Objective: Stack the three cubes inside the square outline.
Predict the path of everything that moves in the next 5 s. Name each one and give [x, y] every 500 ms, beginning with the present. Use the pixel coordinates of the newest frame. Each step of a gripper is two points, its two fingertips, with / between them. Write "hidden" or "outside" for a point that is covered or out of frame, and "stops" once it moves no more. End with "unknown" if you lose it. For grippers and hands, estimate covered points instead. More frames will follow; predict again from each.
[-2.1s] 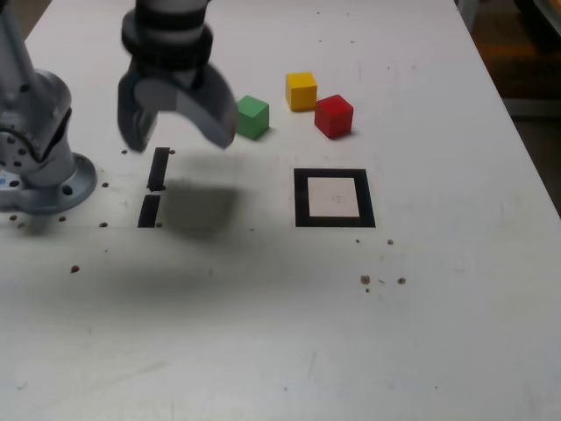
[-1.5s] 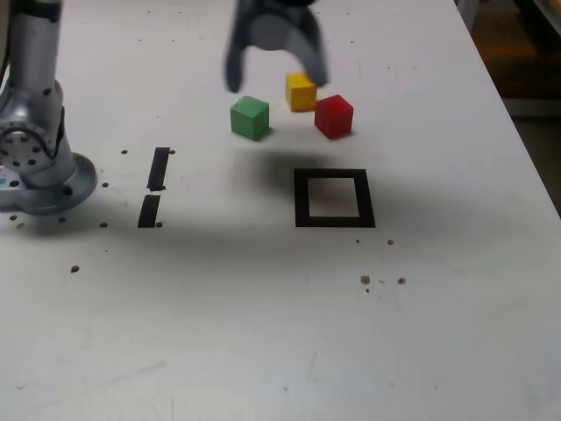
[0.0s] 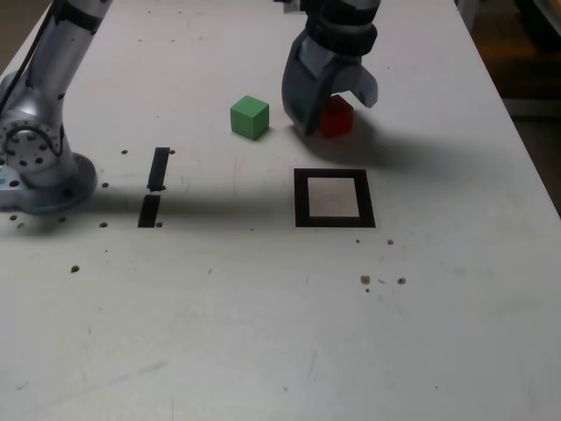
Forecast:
red cube: [334, 116] [332, 117] [332, 130] [337, 157] [338, 182] [337, 187] stops
yellow cube: hidden [301, 91] hidden [301, 91] [301, 91] [301, 91] [301, 91] [301, 91] [301, 92] [301, 87] [299, 61]
gripper: [333, 125]/[304, 128] [321, 129]/[310, 131] [322, 123]/[316, 123] [323, 169]/[316, 168] [326, 190]/[318, 189] [371, 202]/[315, 194] [375, 172]/[300, 162] [352, 48]/[281, 39] [339, 103]/[285, 88] [306, 108]/[281, 101] [297, 81]/[281, 77]

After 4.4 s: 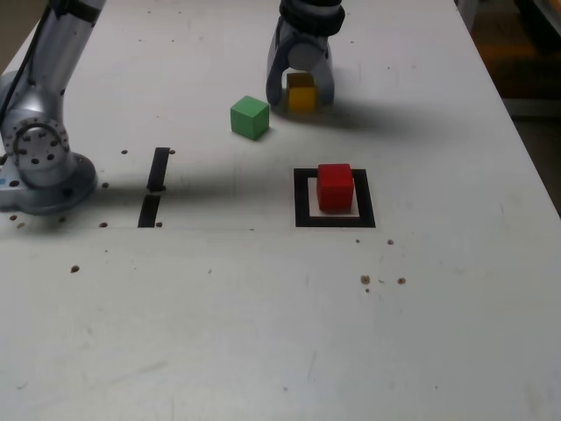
yellow cube: [302, 92] [299, 66] [318, 112] [330, 144] [338, 157] [335, 160] [337, 166] stops
gripper: [310, 109]/[280, 101] [295, 91]/[280, 87] [316, 112]/[296, 108] [331, 159]/[312, 155] [339, 169]/[320, 164] [343, 174]/[314, 167] [371, 186]/[315, 171] [354, 143]/[278, 121] [267, 78]/[196, 56] [281, 120]/[219, 97] [271, 127]/[231, 112]

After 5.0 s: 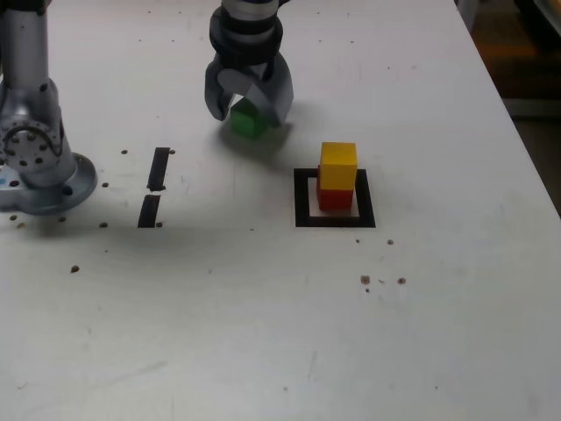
green cube: [250, 118] [249, 118] [254, 42] [301, 78] [324, 106] [331, 121] [337, 131] [341, 136] [339, 140] stops
gripper: [271, 127]/[231, 112] [251, 122]/[238, 117] [256, 42]/[246, 40] [311, 80]/[302, 79] [316, 104]/[307, 103] [320, 120]/[311, 119] [328, 128]/[319, 127] [341, 135]/[322, 133] [388, 147]/[318, 136] [385, 129]/[303, 115] [261, 87]/[179, 66]

